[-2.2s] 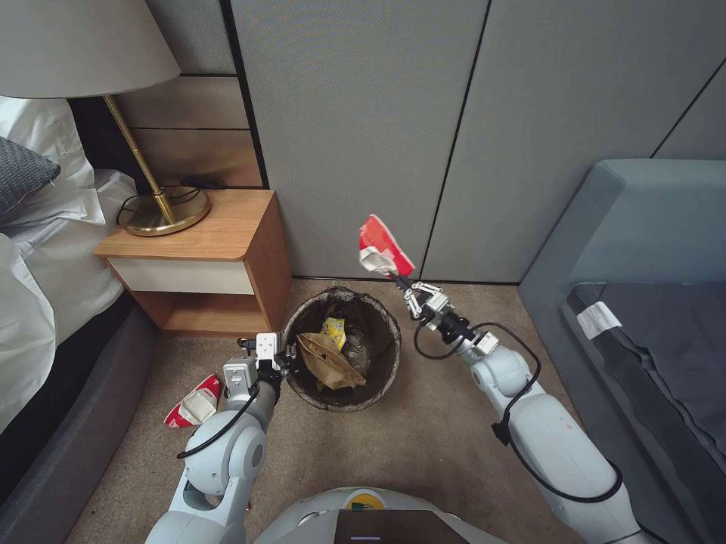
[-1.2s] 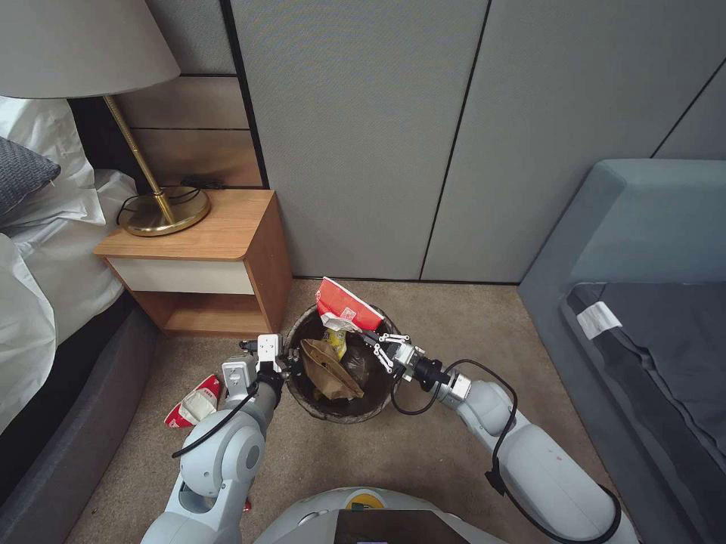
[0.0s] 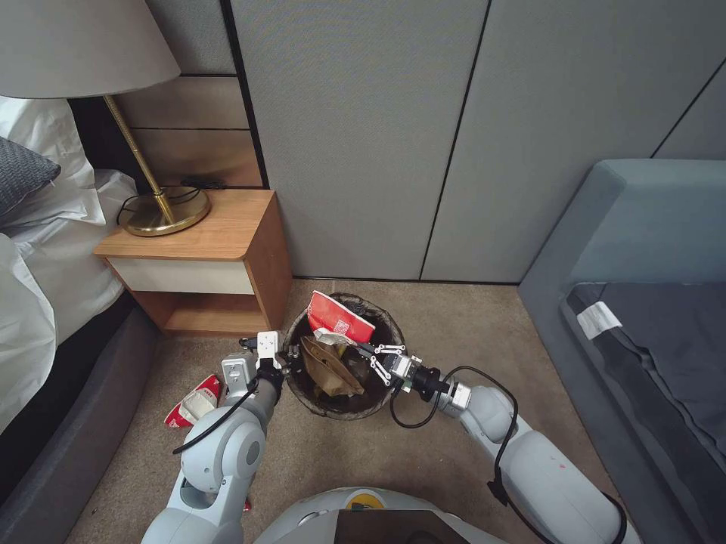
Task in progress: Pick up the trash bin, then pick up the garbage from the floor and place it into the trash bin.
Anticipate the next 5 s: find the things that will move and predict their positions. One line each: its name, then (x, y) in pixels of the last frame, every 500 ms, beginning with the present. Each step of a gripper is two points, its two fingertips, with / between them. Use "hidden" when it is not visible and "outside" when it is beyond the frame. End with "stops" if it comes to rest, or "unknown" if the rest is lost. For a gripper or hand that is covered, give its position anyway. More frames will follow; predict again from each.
round trash bin with black liner: (345, 357) (346, 357) (344, 354) (342, 351) (343, 350) (343, 353) (341, 352) (338, 347) (335, 351) stops
crushed red and white paper cup: (339, 321) (339, 329) (340, 330) (341, 331) (345, 329) (352, 351) (355, 359) (355, 357) (349, 362) stops
robot's left gripper: (300, 334)/(301, 334) (300, 333)/(301, 333) (299, 332)/(300, 332) (297, 330)/(298, 330) (297, 330)/(298, 330) (298, 330)/(299, 330) (299, 330)/(299, 330) (296, 331)/(296, 331) (288, 336)/(289, 336) stops
robot's right gripper: (350, 344)/(350, 344) (351, 353)/(351, 353) (352, 356)/(352, 357) (355, 359)/(355, 359) (357, 354)/(355, 358) (362, 342)/(351, 370) (368, 333)/(351, 380) (414, 271)/(372, 296) (515, 281)/(462, 279) (504, 304)/(455, 303) (502, 299)/(452, 299)

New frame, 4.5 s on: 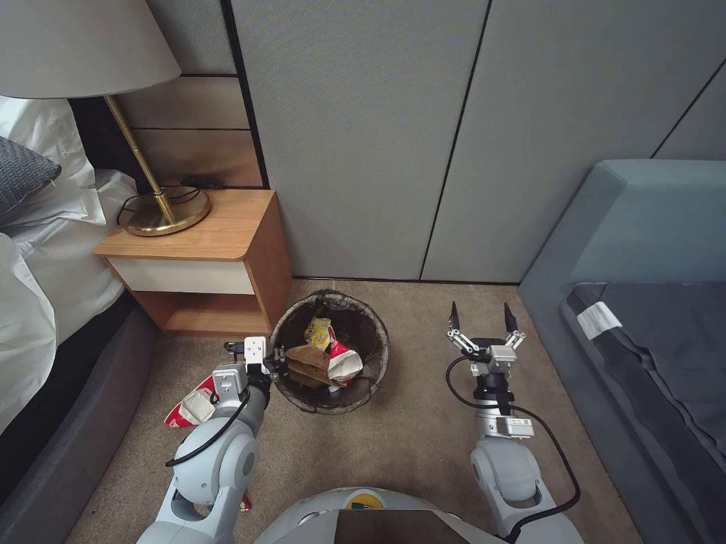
round trash bin with black liner: (330, 352) (331, 352) (331, 351) (332, 351) (332, 350) (334, 350) (335, 350) (336, 347) (338, 344) (339, 340) (336, 333)
crushed red and white paper cup: (344, 359) (346, 359) (347, 359) (348, 359) (348, 358) (349, 358) (349, 357) (351, 353) (354, 349) (355, 344) (351, 336)
small red snack wrapper: (242, 502) (242, 502) (242, 502) (244, 499) (262, 478) (297, 454) (334, 441) (355, 440) (376, 440) stops
flattened red and white paper cup: (195, 403) (195, 403) (195, 403) (200, 401) (233, 380) hidden hidden hidden (402, 350) stops
robot's left gripper: (284, 335)/(284, 335) (285, 336)/(285, 336) (285, 336)/(285, 336) (286, 335)/(286, 335) (286, 335)/(286, 335) (287, 334)/(287, 334) (287, 334)/(288, 334) (288, 333)/(288, 333) (292, 327)/(292, 327) (292, 322)/(292, 322) (289, 316)/(289, 316)
robot's right gripper: (504, 304)/(455, 303) (502, 299)/(452, 299) (501, 296)/(452, 296) (497, 292)/(449, 293) (494, 288)/(446, 290) (493, 287)/(445, 289) (491, 286)/(443, 289) (491, 285)/(442, 288) (488, 285)/(440, 288) stops

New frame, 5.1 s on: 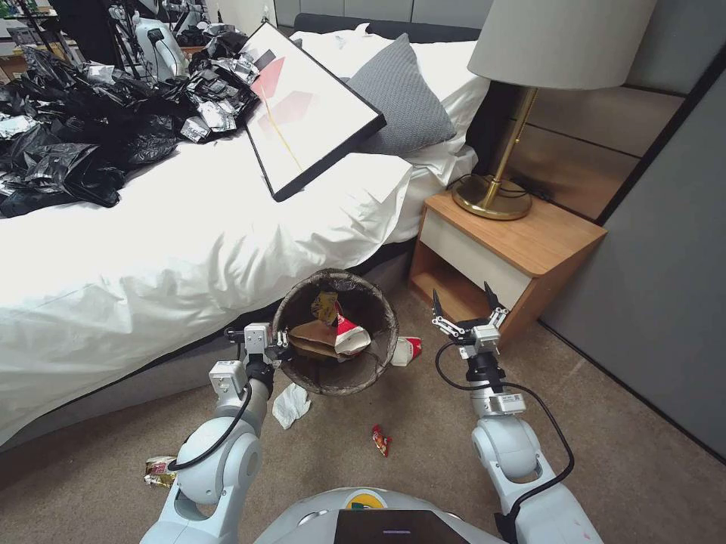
round trash bin with black liner: (336, 332) (332, 328) (329, 325) (326, 320) (328, 318) (332, 320) stops
crushed red and white paper cup: (351, 334) (347, 330) (345, 328) (343, 322) (344, 320) (347, 322) stops
robot's left gripper: (288, 315)/(288, 315) (284, 310)/(284, 310) (281, 308)/(281, 308) (277, 301)/(277, 301) (280, 299)/(280, 299) (284, 302)/(284, 302) stops
robot's right gripper: (484, 283)/(435, 290) (484, 283)/(436, 289) (472, 286)/(426, 293) (459, 306)/(420, 319) (436, 339)/(401, 349) (421, 363)/(389, 379) (411, 379)/(380, 395) (401, 396)/(370, 413) (402, 405)/(372, 422) (404, 414)/(374, 431) (404, 423)/(374, 441)

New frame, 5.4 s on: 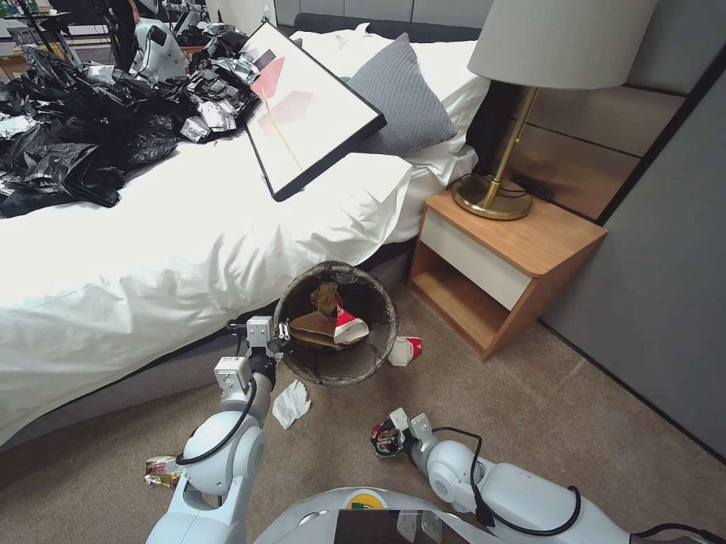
small red snack wrapper: (380, 440) (380, 440) (380, 440) (380, 442) (384, 445) (386, 444) (388, 441) (389, 437) (395, 418) (409, 378) (418, 313)
robot's right gripper: (401, 422)/(371, 441) (393, 427)/(363, 448) (395, 429)/(366, 450) (393, 429)/(372, 445) (391, 440)/(380, 449) (384, 451)/(384, 452) (384, 450)/(384, 450) (383, 428)/(383, 428) (387, 399)/(387, 399) (404, 367)/(404, 368) (422, 298)/(422, 298)

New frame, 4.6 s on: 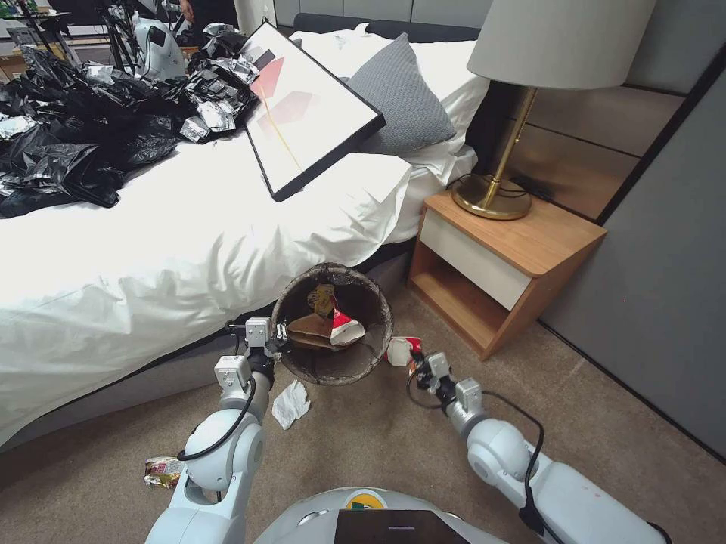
round trash bin with black liner: (331, 324) (336, 333) (343, 346) (344, 347) (345, 348) (345, 349) (341, 350) stops
crushed red and white paper cup: (346, 328) (348, 339) (355, 354) (356, 355) (358, 356) (358, 357) (355, 358) stops
small red snack wrapper: (413, 366) (420, 294) (388, 278) (373, 314) (357, 351) (345, 381) (341, 382) stops
robot's left gripper: (286, 307)/(286, 307) (289, 315)/(289, 315) (297, 328)/(297, 328) (298, 328)/(298, 328) (299, 328)/(300, 328) (300, 330)/(300, 330) (299, 331)/(300, 331) (294, 331)/(294, 331) stops
robot's right gripper: (410, 351)/(410, 351) (421, 279)/(421, 279) (386, 260)/(386, 260) (346, 310)/(346, 310) (348, 311)/(339, 319) (360, 304)/(331, 327) (367, 297)/(328, 328) (438, 269)/(389, 287) (445, 296)/(397, 306) stops

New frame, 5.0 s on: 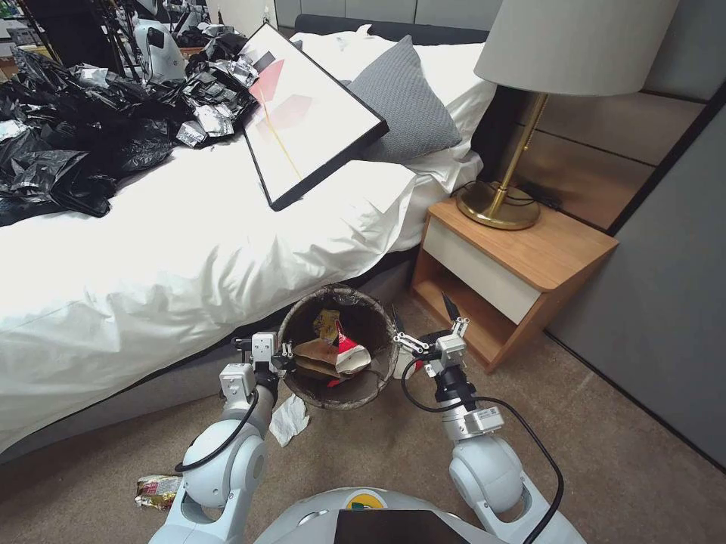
flattened red and white paper cup: (404, 364) (404, 365) (404, 365) (404, 365) (404, 365) (404, 365) (404, 365) (404, 364) (403, 363) (406, 358) (419, 340)
robot's right gripper: (440, 295)/(393, 307) (435, 291)/(387, 307) (457, 268)/(413, 287) (430, 314)/(404, 344) (413, 339)/(400, 373) (409, 348)/(401, 381) (412, 338)/(402, 369) (397, 344)/(389, 363) (388, 364)/(388, 364) (392, 359)/(392, 359) (407, 340)/(407, 340)

